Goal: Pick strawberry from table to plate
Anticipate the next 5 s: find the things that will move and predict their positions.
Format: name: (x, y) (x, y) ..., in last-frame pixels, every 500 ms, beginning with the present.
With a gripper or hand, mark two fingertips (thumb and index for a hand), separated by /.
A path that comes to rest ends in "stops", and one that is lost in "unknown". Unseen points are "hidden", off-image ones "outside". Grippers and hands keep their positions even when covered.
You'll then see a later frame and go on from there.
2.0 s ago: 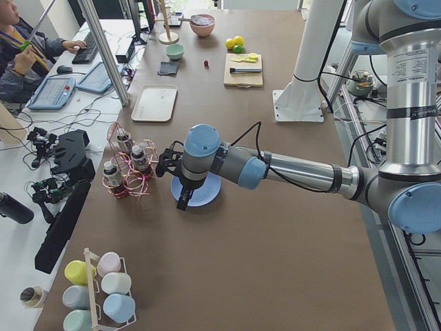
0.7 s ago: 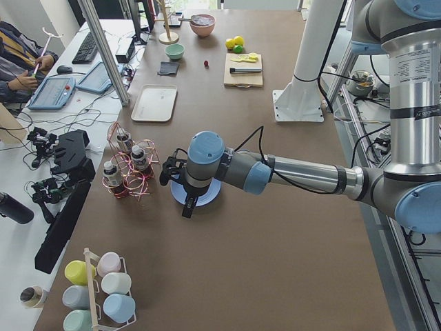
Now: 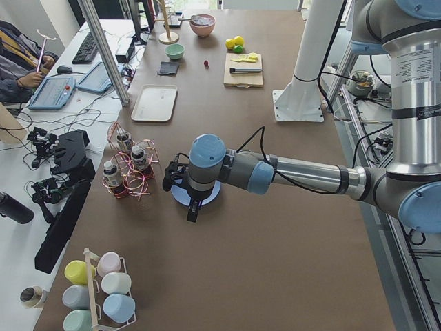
left gripper: (191, 221)/(192, 218) (193, 222)/(194, 219) (194, 223)/(196, 219) (195, 223)/(196, 219) (192, 220)/(194, 216) (190, 217)/(191, 214) (189, 215)/(190, 211) (187, 213)/(189, 209) (186, 211)/(188, 207) stops
right gripper: outside outside outside outside outside outside outside outside (218, 12)/(218, 10) (215, 18)/(215, 16) (213, 22)/(213, 20)

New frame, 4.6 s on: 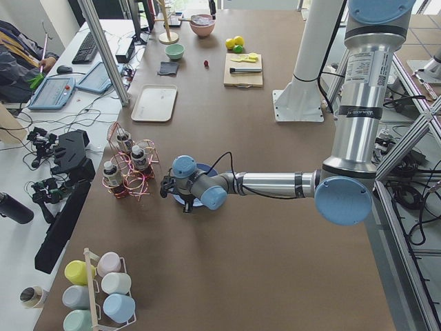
blue plate: (195, 185) (196, 182) (197, 179) (198, 169) (199, 142) (201, 116) (204, 108) (207, 104) (210, 100) stops
left gripper: (187, 212)/(188, 208) (187, 209)/(189, 204) (188, 205)/(189, 200) (190, 193)/(191, 189) (195, 161)/(196, 158) (200, 130)/(201, 126) (206, 122)/(206, 118) (211, 117)/(212, 114) (217, 113)/(217, 110) (218, 116)/(219, 112) (214, 130)/(215, 126)
right gripper: (214, 19)/(214, 17) (213, 22)/(213, 20) (212, 25)/(212, 23) (210, 31)/(210, 29) (206, 42)/(206, 40) (203, 54)/(203, 51) (204, 59)/(204, 56) (205, 63)/(205, 60) (206, 67)/(206, 64) (205, 66)/(205, 64) (204, 71)/(204, 68)

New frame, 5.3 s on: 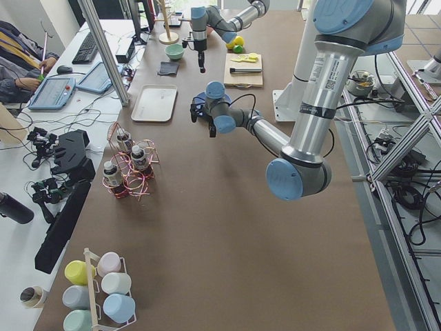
left gripper: (212, 137)/(213, 133) (206, 150)/(207, 146) (200, 162)/(200, 159) (197, 167)/(197, 164) (196, 167)/(197, 164) (192, 171)/(193, 167) (182, 180)/(183, 176) (172, 190)/(173, 186) (174, 198)/(176, 194) (177, 207)/(179, 202) (182, 221)/(183, 217)
right gripper: (203, 73)/(203, 70) (208, 86)/(208, 84) (213, 100)/(213, 97) (213, 105)/(213, 102) (210, 104)/(210, 100) (207, 89)/(207, 86) (202, 55)/(202, 52) (197, 21)/(197, 19) outside outside outside
hand on the right: (39, 63)/(42, 69) (39, 63)/(42, 69) (39, 63)/(42, 69) (39, 63)/(42, 69) (39, 63)/(42, 69) (41, 63)/(43, 69) (44, 63)/(47, 68) (47, 63)/(51, 67) (50, 61)/(55, 61) (53, 58)/(60, 56) (69, 49)/(76, 42)

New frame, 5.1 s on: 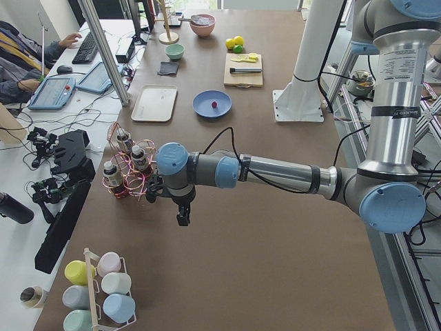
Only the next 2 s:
left gripper: (183, 226)/(184, 221) (191, 237)/(192, 233) (195, 242)/(196, 238) (196, 241)/(197, 237) (197, 238)/(198, 234)

